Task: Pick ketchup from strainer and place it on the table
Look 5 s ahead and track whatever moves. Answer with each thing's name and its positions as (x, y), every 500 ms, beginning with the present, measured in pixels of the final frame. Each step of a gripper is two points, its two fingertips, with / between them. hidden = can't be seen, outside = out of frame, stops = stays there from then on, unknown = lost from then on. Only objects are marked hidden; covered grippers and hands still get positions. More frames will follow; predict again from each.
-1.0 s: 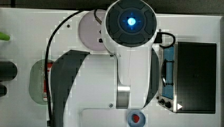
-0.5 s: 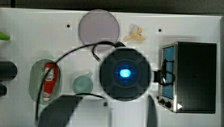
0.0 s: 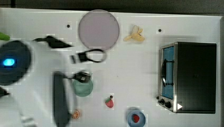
red ketchup bottle: hidden (50, 81) (50, 81) (50, 81) (50, 81) (50, 80) (48, 80) (54, 66) (57, 58) hidden hidden
gripper: (83, 75)/(62, 65) (43, 84)/(23, 82) (36, 80)/(17, 81) (46, 82)/(29, 82) (55, 86)/(40, 85) (53, 82)/(42, 81) (52, 84)/(41, 83) (46, 73)/(32, 70) (88, 58)/(76, 53) (131, 69)/(123, 61) (128, 77)/(119, 71)

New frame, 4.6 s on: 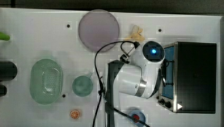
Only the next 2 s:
gripper: (133, 74)/(125, 66) (126, 78)/(116, 71) (123, 79)/(111, 72) (130, 66)/(115, 55) (136, 64)/(118, 46)

